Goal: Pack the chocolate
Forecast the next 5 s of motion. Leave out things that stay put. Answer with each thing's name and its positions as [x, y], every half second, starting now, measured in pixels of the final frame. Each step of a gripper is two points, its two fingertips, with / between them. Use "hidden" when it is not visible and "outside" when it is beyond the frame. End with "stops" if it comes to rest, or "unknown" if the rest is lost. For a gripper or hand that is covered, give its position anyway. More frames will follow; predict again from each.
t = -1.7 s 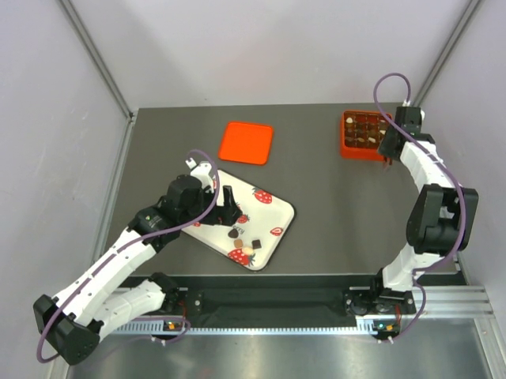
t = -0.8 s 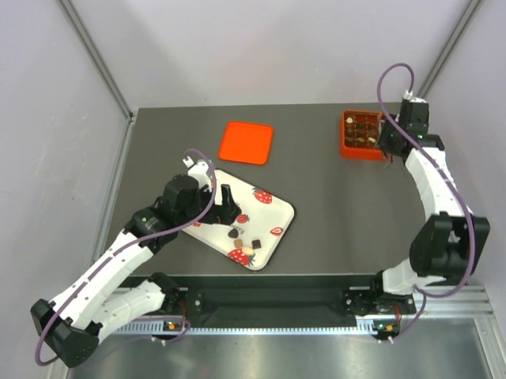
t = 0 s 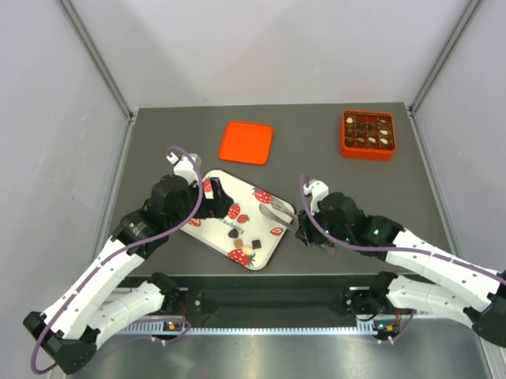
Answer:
metal tongs: [297, 226] [291, 233] [285, 240] [284, 250] [286, 258] [287, 260] [283, 254] [298, 221] [344, 168] [359, 151] [358, 150]
dark square chocolate: [257, 244] [257, 244] [257, 244] [257, 244] [258, 243] [259, 241] [255, 234] hidden hidden hidden hidden
robot's right gripper: [296, 234]/[305, 228] [288, 259]/[295, 251] [287, 257]/[295, 249] [283, 253]/[291, 246] [283, 265]/[291, 258] [287, 265]/[294, 259] [283, 258]/[290, 253] [288, 233]/[295, 230] [345, 164]/[353, 165] [355, 157]/[364, 158] [351, 157]/[361, 158]

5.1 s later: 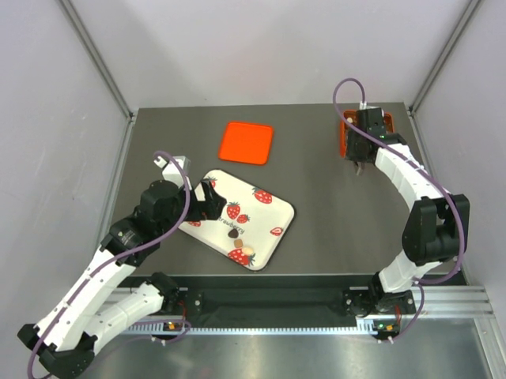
metal tongs: [358, 150] [356, 147] [334, 184] [325, 209] [324, 215] stops
robot's left gripper: [197, 200]/[224, 200] [197, 200]/[224, 200] [199, 201]/[226, 202] [198, 205]/[224, 205] [198, 204]/[224, 204] [198, 195]/[225, 194] [215, 170]/[244, 170] [245, 143]/[267, 147] [256, 163]/[269, 166] [259, 161]/[271, 164] [261, 155]/[273, 158]
robot's right gripper: [350, 157]/[361, 158] [350, 155]/[361, 156] [315, 181]/[326, 180] [321, 216]/[334, 215] [316, 218]/[335, 218] [313, 219]/[339, 219] [317, 196]/[346, 195] [321, 199]/[349, 195] stops

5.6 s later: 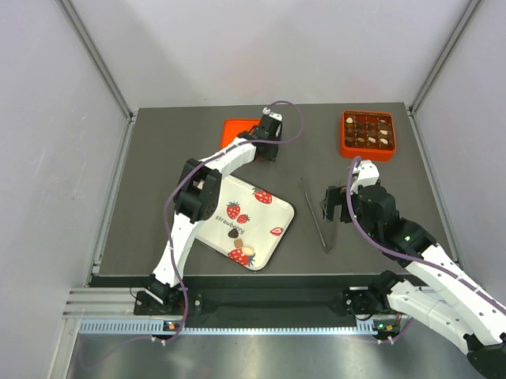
orange square lid: [245, 140] [245, 142] [249, 142] [264, 132] [269, 155] [263, 168] [262, 169] [261, 172] [259, 175] [254, 174] [262, 159]
robot's left gripper: [260, 154]/[271, 157] [270, 157]/[270, 157] [272, 142]/[272, 142] [285, 137]/[285, 137] [278, 155]/[278, 155] [273, 167]/[273, 167] [273, 168]/[273, 168] [274, 170]/[274, 170] [275, 171]/[275, 171] [273, 159]/[273, 159] [258, 126]/[264, 120]
robot's right gripper: [322, 202]/[350, 197] [324, 200]/[353, 196] [312, 178]/[339, 175] [330, 126]/[352, 129] [327, 152]/[340, 128] [295, 157]/[300, 122] [292, 180]/[289, 149] [286, 177]/[283, 145] [277, 181]/[273, 157] [273, 170]/[273, 168] [270, 165]/[270, 163]

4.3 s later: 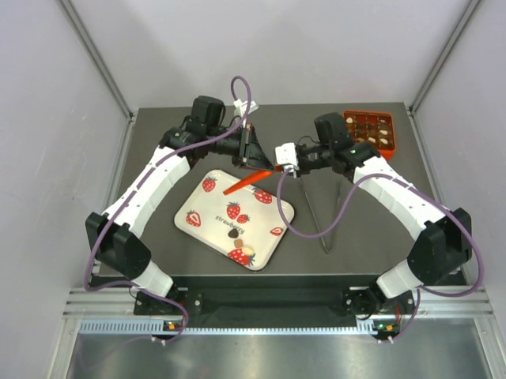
orange square lid: [255, 177] [251, 168] [286, 137] [372, 107] [380, 105] [376, 113] [372, 122] [369, 124] [368, 126] stops
robot's left gripper: [275, 169]/[275, 169] [265, 140]/[271, 136] [234, 114]/[246, 109] [224, 154]/[237, 150] [224, 159]/[237, 155] stops
robot's right gripper: [274, 169]/[273, 164] [271, 170]/[271, 168] [298, 142]/[299, 141] [372, 115]/[373, 116] [376, 114]/[377, 116] [371, 121]/[371, 122] [368, 126]/[368, 127] [366, 128]/[366, 135] [366, 138]/[367, 147] [366, 146]/[368, 155] [370, 137]/[375, 144]

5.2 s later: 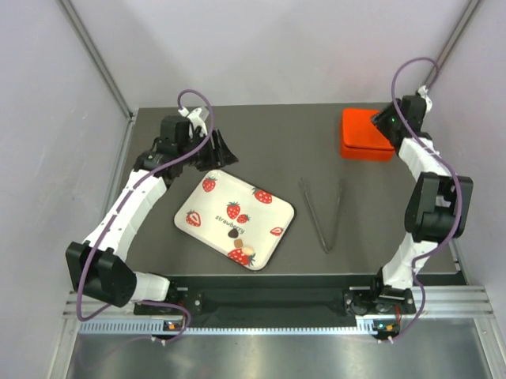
robot's left gripper: [224, 163]/[237, 160] [224, 166]/[237, 162] [224, 167]/[237, 163] [223, 166]/[236, 163] [222, 168]/[236, 165] [221, 170]/[235, 166] [221, 171]/[235, 167] [221, 175]/[235, 172] [220, 171]/[234, 168] [208, 157]/[229, 155] [201, 168]/[225, 168]
robot's right gripper: [371, 119]/[377, 126] [372, 138]/[381, 142] [375, 141]/[384, 145] [380, 144]/[383, 145] [373, 135]/[373, 135] [370, 145]/[371, 146] [357, 107]/[357, 107] [356, 108]/[356, 108] [359, 112]/[359, 112] [352, 71]/[376, 80] [333, 156]/[360, 157]

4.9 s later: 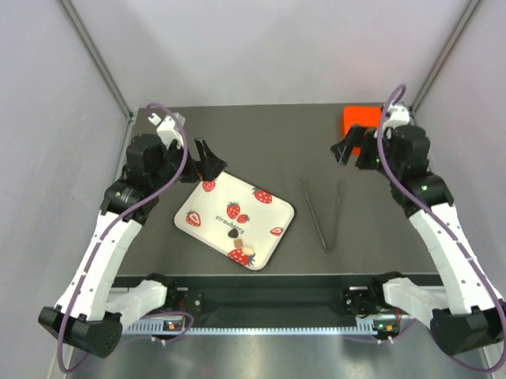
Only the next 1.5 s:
robot's left gripper: [201, 164]/[226, 163] [202, 182]/[225, 183] stops
robot's right gripper: [334, 146]/[361, 147] [342, 190]/[369, 194] [344, 178]/[371, 182] [345, 176]/[373, 180]

